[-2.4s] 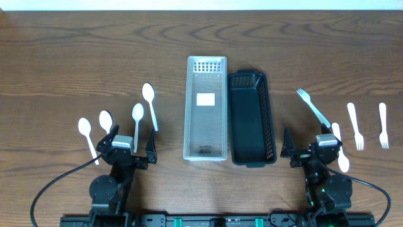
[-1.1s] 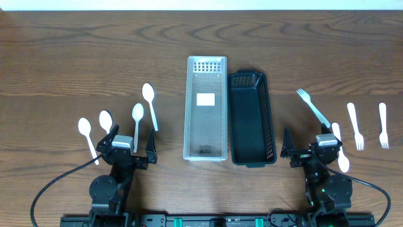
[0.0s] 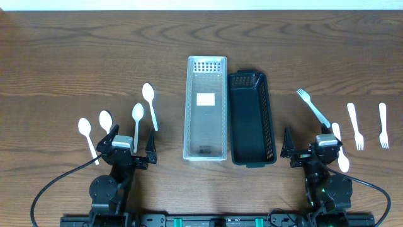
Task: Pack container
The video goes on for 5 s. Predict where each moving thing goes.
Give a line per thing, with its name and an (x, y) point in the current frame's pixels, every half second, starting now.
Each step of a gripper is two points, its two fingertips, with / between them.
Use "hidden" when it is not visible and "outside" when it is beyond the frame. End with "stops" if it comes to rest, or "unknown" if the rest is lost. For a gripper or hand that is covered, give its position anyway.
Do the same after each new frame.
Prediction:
robot's left gripper: (119, 126)/(152, 131) (119, 126)/(152, 131) (119, 126)/(152, 131) (119, 126)/(152, 131) (119, 126)/(152, 131) (119, 126)/(152, 131) (119, 126)/(152, 131) (119, 126)/(152, 131) (114, 121)/(148, 123) (104, 111)/(141, 109) (108, 109)/(143, 107)
robot's right gripper: (287, 128)/(320, 125) (287, 128)/(320, 125) (287, 128)/(320, 125) (287, 128)/(320, 125) (287, 128)/(320, 125) (287, 128)/(320, 125) (287, 128)/(320, 125) (287, 128)/(320, 125) (292, 127)/(326, 125) (302, 114)/(341, 115) (304, 89)/(339, 85)

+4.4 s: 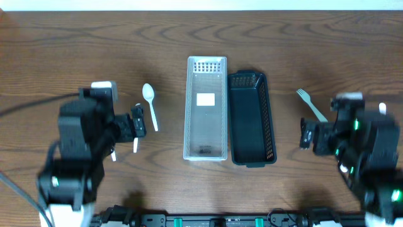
pale green plastic fork: (313, 108) (313, 108) (313, 108) (313, 108) (313, 108) (313, 108) (312, 108) (311, 106) (295, 97) (267, 115) (254, 135)
robot's right gripper: (302, 118)/(340, 119) (305, 86)/(341, 83) (302, 99)/(330, 88) (296, 107)/(318, 95) (296, 104)/(317, 92) (296, 102)/(313, 93) (301, 101)/(307, 97) (302, 99)/(306, 97) (295, 66)/(302, 67) (255, 100)/(261, 101) (244, 115)/(261, 114)

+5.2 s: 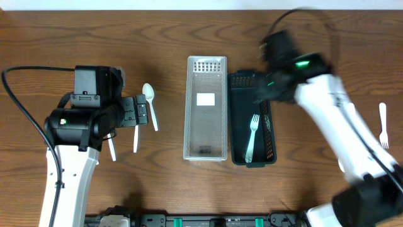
robot's right gripper: (259, 91)/(279, 91) (335, 116)/(362, 128) (313, 130)/(344, 142) (317, 141)/(349, 148) (330, 148)/(363, 153) (330, 155)/(358, 158) (325, 156)/(351, 157) (325, 156)/(349, 157) (319, 152)/(340, 153) (315, 150)/(338, 155) (321, 154)/(348, 168)

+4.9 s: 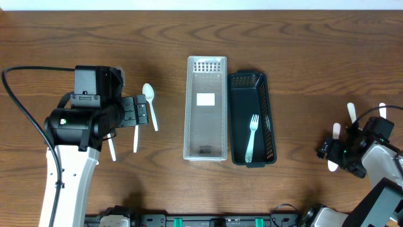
white plastic spoon: (334, 148) (335, 148) (337, 149) (337, 148) (336, 147) (332, 144) (328, 118) (286, 89) (244, 98) (239, 117) (239, 117)
robot's right gripper: (320, 153)/(347, 167) (324, 157)/(346, 170) (330, 161)/(340, 167) (328, 159)/(337, 164) (329, 158)/(337, 163) (325, 153)/(332, 158) (329, 129)/(337, 133) (276, 92)/(285, 91) (248, 113)/(256, 111) (238, 122)/(260, 119) (299, 77)/(336, 78)

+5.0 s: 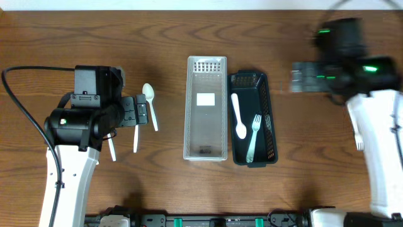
white plastic fork: (356, 127) (356, 127) (356, 127) (354, 127) (352, 127) (348, 117) (317, 72) (258, 87) hidden hidden (246, 116)
robot's right gripper: (299, 77)/(336, 78) (352, 116)/(386, 124) (342, 130)/(371, 136) (339, 138)/(362, 144) (346, 141)/(353, 143) (344, 136)/(350, 137) (304, 84)/(311, 84) (252, 120)/(258, 120) (243, 115)/(262, 115) (348, 64)/(381, 75) (382, 105)/outside

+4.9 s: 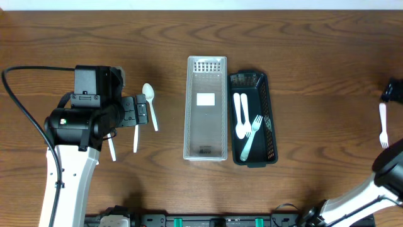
white plastic fork: (383, 126) (383, 126) (383, 126) (378, 123) (366, 116) (316, 74) (272, 112) (253, 125) stops
robot's left gripper: (108, 109)/(143, 106) (108, 109)/(143, 106) (108, 109)/(143, 106) (108, 109)/(143, 106) (108, 109)/(143, 106) (108, 110)/(143, 107) (108, 110)/(143, 108) (108, 110)/(143, 107) (111, 105)/(145, 102) (113, 115)/(142, 110) (117, 119)/(145, 116)
robot's right gripper: (384, 102)/outside (372, 115)/(400, 127) (367, 119)/(389, 129) (375, 124)/(380, 126) (364, 116)/(366, 118) (301, 74)/(305, 74) (251, 109)/(256, 108) (245, 104)/(256, 102) (313, 47)/(340, 51) (338, 67)/(363, 74) (338, 67)/(362, 75)

